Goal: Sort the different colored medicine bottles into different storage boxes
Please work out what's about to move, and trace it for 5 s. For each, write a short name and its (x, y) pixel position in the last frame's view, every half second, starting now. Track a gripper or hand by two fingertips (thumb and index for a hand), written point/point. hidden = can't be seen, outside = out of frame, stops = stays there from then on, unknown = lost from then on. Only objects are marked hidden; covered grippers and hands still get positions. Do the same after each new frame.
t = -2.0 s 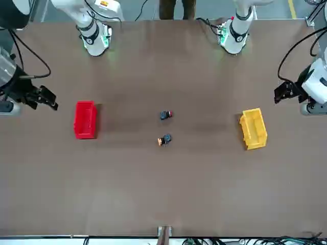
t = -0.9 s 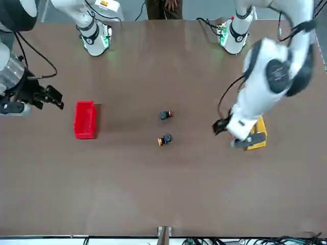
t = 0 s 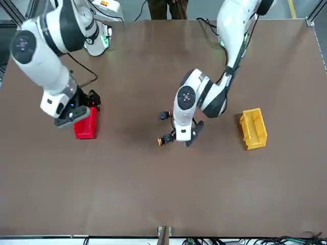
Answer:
small dark bottle with yellow cap: (164, 140) (164, 140) (164, 139) (164, 139) (172, 140) (204, 141) (242, 126) (256, 120) (253, 123) stops
left gripper: (99, 111)/(100, 104) (106, 111)/(108, 104) (110, 112)/(112, 105) (112, 112)/(114, 106) (118, 114)/(120, 108) (132, 118)/(135, 112) (153, 121)/(155, 117) (166, 122)/(169, 118) (168, 122)/(170, 117) (169, 121)/(169, 115) (169, 120)/(167, 113)
right gripper: (171, 142)/(169, 136) (168, 148)/(165, 138) (167, 149)/(165, 138) (167, 148)/(165, 137) (174, 149)/(172, 138) (207, 150)/(204, 139) (245, 135)/(242, 124) (259, 128)/(254, 119) (256, 131)/(252, 122) (266, 127)/(262, 121) (272, 118)/(269, 113)
human hand: (171, 1)/(174, 4) outside outside outside outside outside (187, 5)/(190, 8) outside outside outside outside

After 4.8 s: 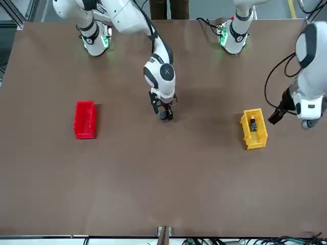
small dark bottle with red cap: (166, 115) (164, 114) (158, 113) (134, 107) (109, 101) (100, 101) (94, 101) (89, 104) (89, 111) (88, 118) (88, 124)
left gripper: (170, 120)/(169, 114) (167, 119)/(166, 112) (160, 116)/(159, 110) (136, 110)/(135, 104) (112, 104)/(111, 99) (103, 104)/(102, 98) (97, 104)/(96, 99) (92, 105)/(91, 99) (91, 106)/(91, 100) (91, 107)/(91, 101) (89, 109)/(90, 103)
right gripper: (272, 125)/(269, 120) (272, 107)/(270, 102) (272, 93)/(271, 88) stops

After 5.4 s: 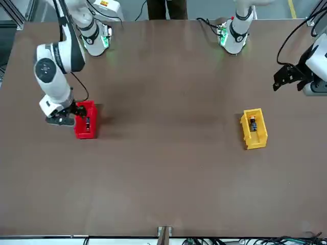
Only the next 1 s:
left gripper: (84, 116)/(85, 110) (63, 125)/(65, 119) (43, 111)/(44, 106)

